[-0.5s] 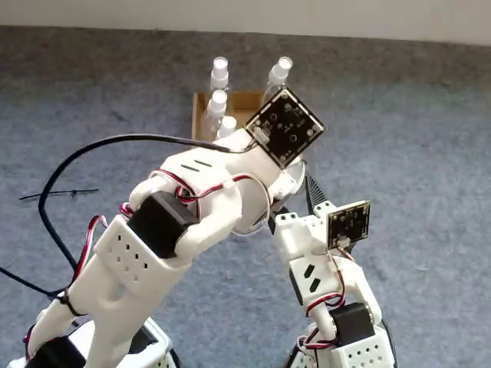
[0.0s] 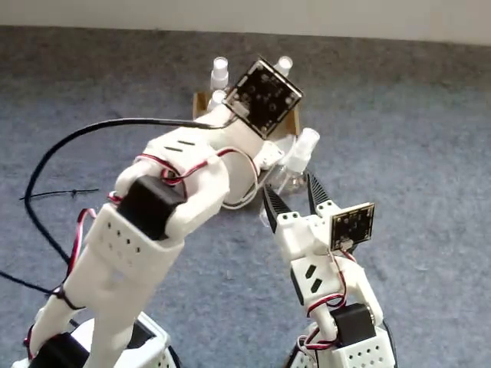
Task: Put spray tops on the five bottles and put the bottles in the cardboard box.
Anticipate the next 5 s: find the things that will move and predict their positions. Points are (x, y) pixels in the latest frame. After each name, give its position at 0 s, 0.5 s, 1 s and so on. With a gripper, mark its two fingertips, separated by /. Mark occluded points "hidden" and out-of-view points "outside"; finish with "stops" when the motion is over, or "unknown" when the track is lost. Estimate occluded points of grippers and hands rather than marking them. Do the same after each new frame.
clear spray bottle: (288, 181) (286, 182) (284, 183) (285, 182) (287, 161) (273, 136) (271, 125) (276, 123) stops
left gripper: (267, 153)/(288, 144) (269, 151)/(288, 144) (271, 150)/(288, 143) (268, 147)/(287, 140) (201, 165)/(221, 158) (143, 195)/(160, 191) (134, 207)/(150, 205) (136, 209)/(153, 208) stops
right gripper: (265, 183)/(308, 172) (265, 181)/(308, 172) (265, 180)/(307, 172) (265, 177)/(307, 171) (263, 156)/(307, 151) (253, 134)/(291, 123) (253, 124)/(287, 113) (258, 119)/(291, 113) (256, 119)/(288, 113) (256, 119)/(290, 114) (259, 118)/(293, 111)

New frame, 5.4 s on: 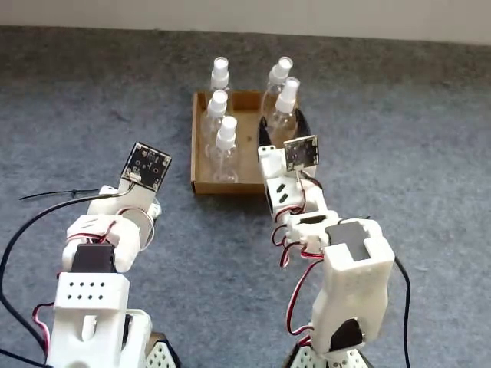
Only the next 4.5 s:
left gripper: (137, 211)/(153, 209) (137, 211)/(153, 209) (137, 211)/(153, 209) (135, 211)/(151, 210) (124, 215)/(138, 214) (114, 218)/(125, 218) (123, 242)/(132, 242) (130, 261)/(137, 261) stops
right gripper: (263, 117)/(297, 108) (264, 114)/(309, 105) (266, 107)/(313, 98) (268, 107)/(313, 98) (278, 143)/(304, 138) (287, 179)/(295, 178) (301, 220)/(310, 219) (313, 253)/(322, 253) stops

